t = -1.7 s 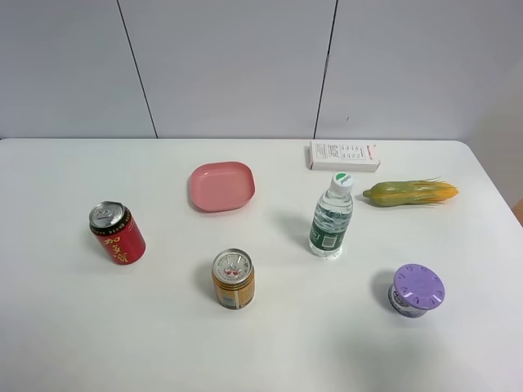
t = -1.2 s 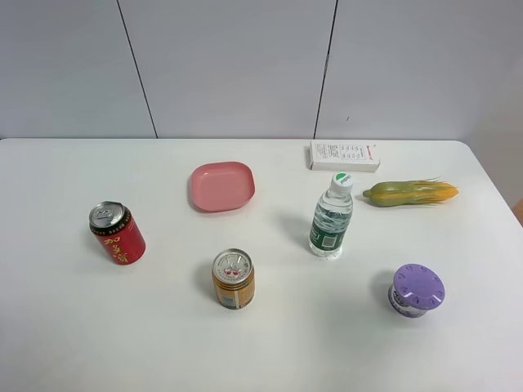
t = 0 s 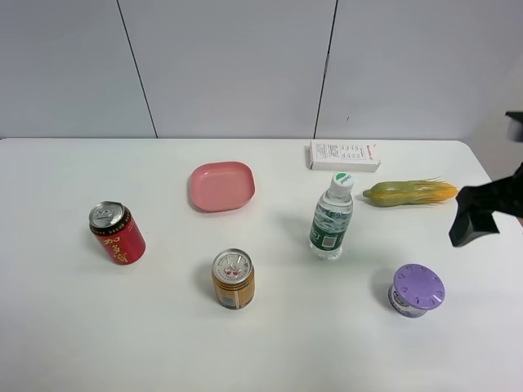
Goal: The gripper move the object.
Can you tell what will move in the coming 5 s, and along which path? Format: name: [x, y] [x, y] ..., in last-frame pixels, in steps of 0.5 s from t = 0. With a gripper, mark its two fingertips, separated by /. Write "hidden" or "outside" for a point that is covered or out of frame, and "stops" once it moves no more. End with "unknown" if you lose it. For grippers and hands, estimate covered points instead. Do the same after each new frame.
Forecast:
small cup with purple lid: [416, 291] [416, 291] [416, 291] [416, 291] [416, 291] [416, 291] [426, 293] [436, 245] [410, 73] [308, 93] [248, 135]
black robot gripper: [455, 245]/[521, 234] [435, 265]/[499, 254] [415, 285]/[475, 274] [399, 301]/[457, 290] [394, 291]/[451, 280] [390, 296]/[447, 286] [399, 307]/[452, 297] [406, 266]/[464, 256] [368, 104]/[452, 86] [278, 116]/[332, 99] [227, 154]/[267, 137]

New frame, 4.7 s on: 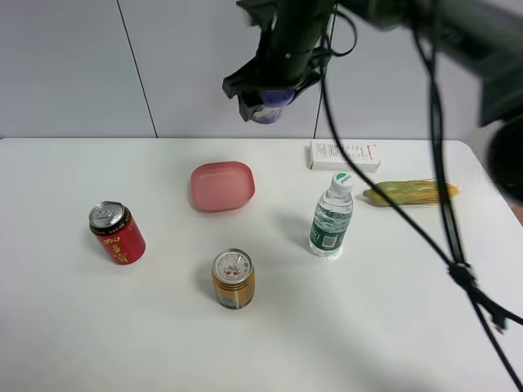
small cup with purple lid: [271, 100] [235, 154] [225, 169] [223, 169] [226, 179] stops
black robot gripper: [246, 120]/[289, 104] [217, 173]/[254, 155] [208, 188]/[244, 169] [206, 188]/[242, 169] [211, 197]/[246, 177] [210, 195]/[247, 173] [198, 162]/[241, 139] [170, 45]/[232, 22] [302, 62]/[366, 32] outside outside

